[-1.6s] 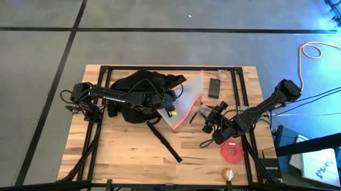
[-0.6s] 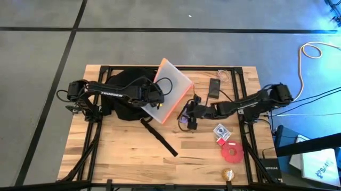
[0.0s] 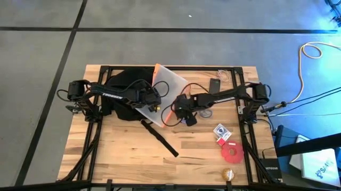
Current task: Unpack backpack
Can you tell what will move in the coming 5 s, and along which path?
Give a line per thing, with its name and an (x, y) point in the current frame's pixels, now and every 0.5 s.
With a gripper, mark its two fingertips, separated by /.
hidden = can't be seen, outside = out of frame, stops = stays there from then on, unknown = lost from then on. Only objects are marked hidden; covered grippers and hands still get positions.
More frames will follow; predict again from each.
translucent pouch with orange trim: (162, 96) (162, 96) (161, 96) (158, 86) (156, 85) (149, 84) (148, 84) (149, 85) (151, 87) stops
long black pen: hidden hidden hidden hidden hidden hidden hidden (175, 131) (181, 134) (190, 138) hidden
robot's left gripper: (152, 93)/(152, 93) (150, 93)/(150, 93) (151, 93)/(151, 93) (144, 83)/(144, 83) (143, 82)/(143, 82) (139, 83)/(139, 83) (138, 84)/(138, 84) (139, 84)/(139, 84) (142, 86)/(142, 86) (145, 88)/(145, 88) (145, 88)/(146, 89)
robot's right gripper: (182, 114)/(180, 109) (183, 113)/(180, 109) (181, 111)/(180, 109) (172, 103)/(171, 102) (167, 100)/(166, 94) (160, 93)/(162, 89) (164, 97)/(165, 93) (169, 112)/(170, 108) (177, 124)/(176, 119) (181, 132)/(178, 128) (198, 141)/(197, 136)

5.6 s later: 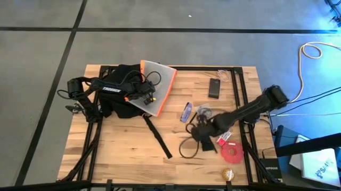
translucent pouch with orange trim: (153, 88) (153, 88) (153, 88) (153, 88) (153, 88) (153, 88) (154, 89) (154, 89) (154, 89) (159, 90) (162, 91)
long black pen: (212, 142) (205, 145) (198, 148) (190, 151) (182, 155) (175, 158) stops
short dark pencil: (194, 116) (194, 116) (194, 116) hidden hidden hidden hidden hidden hidden (219, 120) (219, 120)
purple packet: (186, 112) hidden hidden (201, 115) (201, 115) (202, 115) (203, 114) (206, 113) (210, 113) hidden hidden
clear bag with gray coil: (205, 111) (205, 111) (205, 111) hidden hidden (219, 114) (219, 114) (222, 114) (229, 115) stops
robot's left gripper: (146, 88)/(146, 88) (145, 89)/(146, 89) (145, 89)/(145, 89) (145, 89)/(145, 89) (146, 88)/(146, 89) (146, 88)/(146, 88) (147, 88)/(147, 88) (147, 88)/(147, 88) (147, 88)/(147, 88) (152, 89)/(152, 89) (153, 89)/(153, 89)
robot's right gripper: (200, 138)/(199, 133) (176, 111)/(177, 106) (183, 113)/(184, 109) (199, 115)/(200, 113) (214, 117)/(215, 115) (202, 113)/(202, 111) (201, 116)/(202, 114) (208, 116)/(209, 114) (222, 115)/(223, 113) (206, 111)/(208, 110) (216, 110)/(217, 109)

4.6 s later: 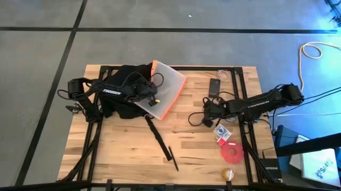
translucent pouch with orange trim: (160, 91) (162, 91) (163, 93) (166, 97) (173, 102) (175, 106) stops
robot's left gripper: (152, 89)/(152, 89) (153, 89)/(154, 89) (155, 92)/(155, 92) (154, 90)/(156, 94) (159, 74)/(162, 86) (159, 113)/(156, 126) (172, 138)/(165, 149) (175, 148)/(170, 153) (175, 153)/(171, 157) stops
robot's right gripper: (207, 112)/(208, 110) (217, 110)/(218, 108) (193, 122)/(194, 120) (182, 140)/(182, 137) (182, 141)/(182, 138) (182, 136)/(182, 134) (201, 144)/(201, 142) (207, 150)/(207, 147) stops

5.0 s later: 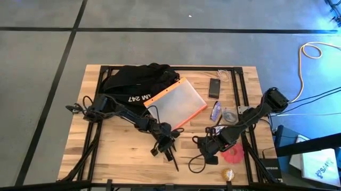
long black pen: (174, 159) (175, 158) (178, 154) (183, 149) (189, 139) (189, 131) (189, 132) (189, 133) (189, 133) (189, 133) (193, 132)
robot's left gripper: (175, 152)/(171, 155) (175, 151)/(171, 154) (174, 150)/(173, 151) (178, 145)/(178, 146) (184, 135)/(183, 136) (183, 129)/(183, 130) (183, 131)/(183, 132) (183, 130)/(183, 132) (183, 130)/(183, 131) (183, 130)/(183, 132) (184, 126)/(183, 129)
robot's right gripper: (205, 149)/(205, 147) (204, 149)/(204, 147) (204, 149)/(204, 146) (202, 144)/(202, 142) (204, 132)/(205, 129) (204, 133)/(205, 130) (191, 130)/(194, 122) (185, 135)/(186, 128) (185, 137)/(185, 131) (185, 134)/(185, 133) (185, 133)/(185, 133)

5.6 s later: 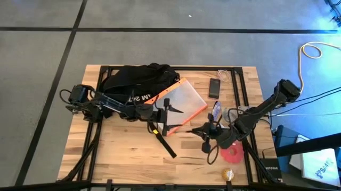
long black pen: (199, 132) (201, 131) (204, 131) (202, 128) (201, 127) (201, 129) (202, 126) (208, 117) hidden hidden hidden
robot's left gripper: (183, 114)/(182, 125) (180, 118)/(179, 129) stops
robot's right gripper: (191, 131)/(192, 130) (195, 132)/(195, 131) (196, 133)/(196, 133) (193, 124)/(194, 123) (192, 132)/(193, 131) (193, 132)/(193, 131) (194, 127)/(195, 126) (196, 121)/(196, 120) (213, 99)/(214, 99) (223, 89)/(224, 89) (223, 88)/(224, 88)

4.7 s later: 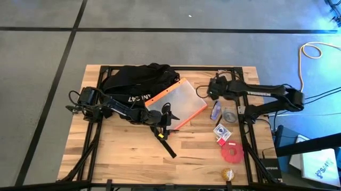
translucent pouch with orange trim: (175, 106) (175, 106) (175, 106) (175, 107) (176, 109) (181, 121) (182, 131) (182, 133) (182, 136) (185, 146) (185, 152)
black backpack: (139, 91) (139, 91) (139, 91) (139, 91) (139, 91) (139, 92) (140, 92) (140, 92) (140, 92) (141, 94) (143, 98)
long black pen: hidden hidden hidden (223, 78) (224, 78) (226, 83) stops
robot's left gripper: (180, 120)/(179, 130) (180, 120)/(179, 130) (179, 121)/(178, 130) (172, 112)/(173, 121) (172, 115)/(173, 123) (173, 126)/(173, 134) (172, 146)/(167, 152) (175, 114)/(176, 123) (168, 116)/(170, 125) (169, 134)/(167, 143) (167, 141)/(163, 150)
robot's right gripper: (225, 87)/(225, 87) (224, 88)/(224, 88) (220, 90)/(225, 86) (197, 93)/(202, 87) (191, 96)/(195, 91) (183, 120)/(183, 113) (180, 126)/(180, 118) (184, 119)/(185, 113) (187, 125)/(189, 119) (188, 130)/(190, 125) (189, 132)/(190, 127)

